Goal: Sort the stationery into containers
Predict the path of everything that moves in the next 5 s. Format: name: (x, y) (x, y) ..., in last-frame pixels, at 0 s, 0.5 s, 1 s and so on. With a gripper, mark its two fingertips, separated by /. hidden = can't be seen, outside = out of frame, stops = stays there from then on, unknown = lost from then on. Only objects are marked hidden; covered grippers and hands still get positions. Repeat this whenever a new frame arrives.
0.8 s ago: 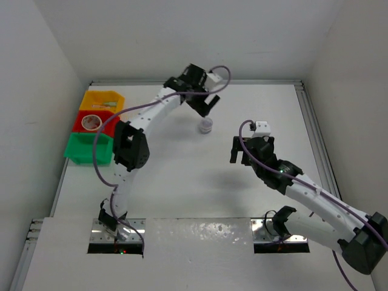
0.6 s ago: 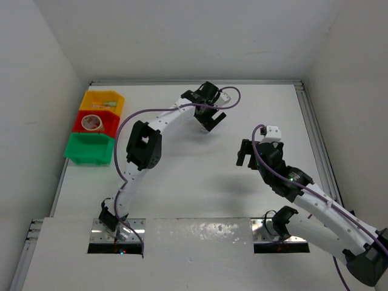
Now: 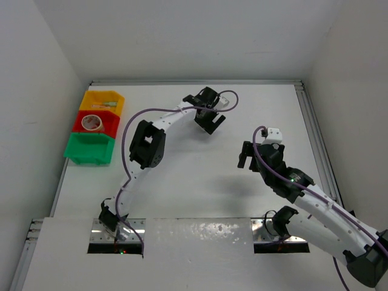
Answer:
small clear plastic jar: hidden hidden hidden (82, 136) (83, 137) (82, 139) (83, 141) (87, 146) (88, 146) (88, 146) hidden
robot's left gripper: (200, 121)/(211, 132) (197, 122)/(204, 129) (77, 107)/(90, 106) (76, 141)/(88, 138) (78, 140)/(89, 138) (76, 143)/(88, 140) (78, 146)/(89, 144) (82, 150)/(93, 148) (83, 151)/(95, 148) (78, 142)/(94, 139) (123, 120)/(137, 126)
robot's right gripper: (241, 154)/(263, 156) (242, 154)/(264, 156) (234, 154)/(256, 154) (229, 150)/(250, 149) (231, 149)/(251, 149) (231, 148)/(252, 148) (232, 148)/(252, 148) (233, 148)/(254, 149) (233, 148)/(254, 149) (234, 148)/(255, 149) (240, 154)/(262, 155)

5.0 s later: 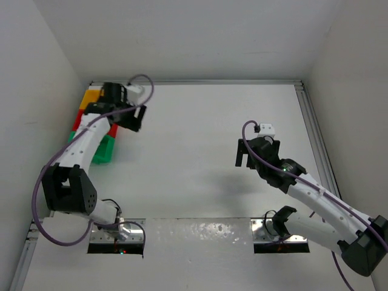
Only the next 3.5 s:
robot's left gripper: (123, 120)/(137, 126) (139, 162)/(149, 173) (140, 159)/(151, 169) (140, 159)/(151, 170) (143, 163)/(153, 177) (153, 179)/(158, 196) stops
robot's right gripper: (240, 154)/(262, 155) (247, 161)/(268, 166) stops

